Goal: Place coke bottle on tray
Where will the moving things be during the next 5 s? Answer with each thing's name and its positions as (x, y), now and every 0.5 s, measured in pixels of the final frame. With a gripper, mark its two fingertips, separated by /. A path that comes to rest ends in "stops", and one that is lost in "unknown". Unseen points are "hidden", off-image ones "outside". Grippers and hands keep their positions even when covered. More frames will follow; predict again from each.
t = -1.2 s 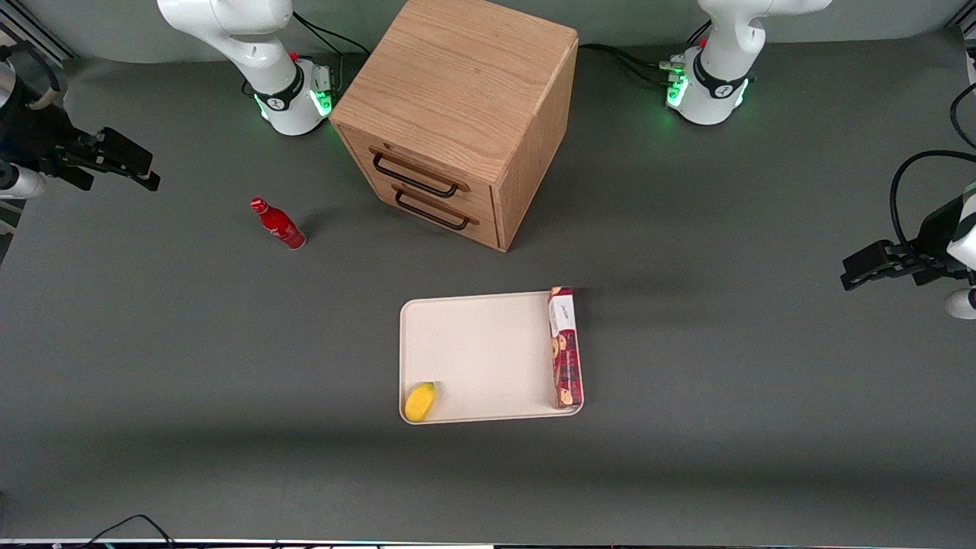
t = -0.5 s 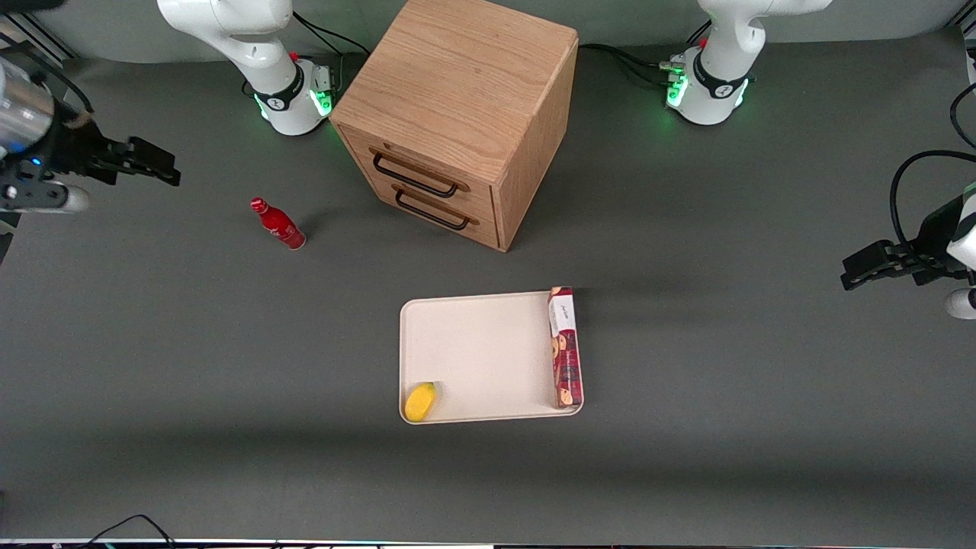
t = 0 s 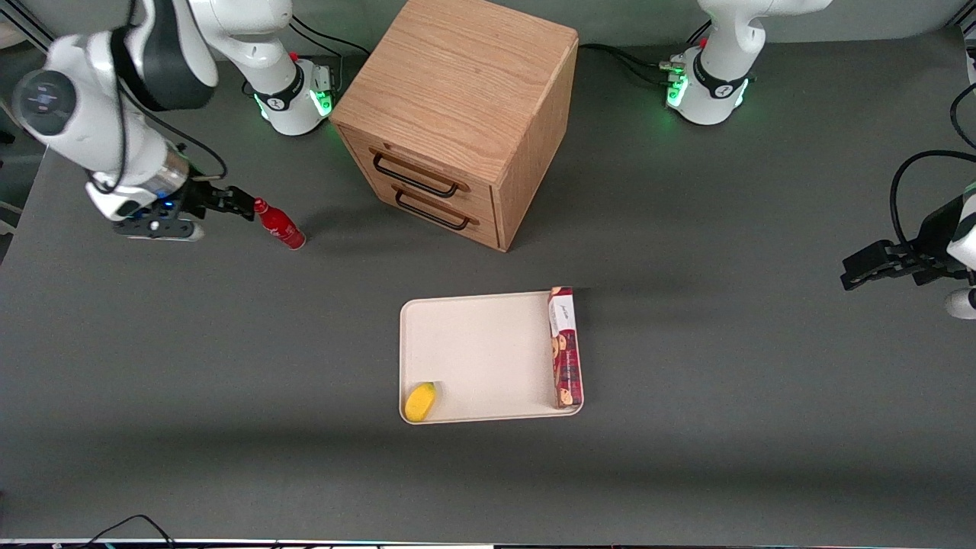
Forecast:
red coke bottle: (279, 226) (279, 226) (279, 226) (272, 225) (242, 232) (206, 231) (307, 253) (397, 304) (416, 322) stops
gripper: (208, 214)/(253, 217) (240, 214)/(279, 217) (251, 211)/(273, 213) (254, 210)/(267, 211) (210, 210)/(226, 209) (158, 211)/(177, 208) (274, 234)/(293, 235) (377, 288)/(393, 292) (404, 312)/(418, 317) (385, 304)/(426, 317) (214, 224)/(278, 228)

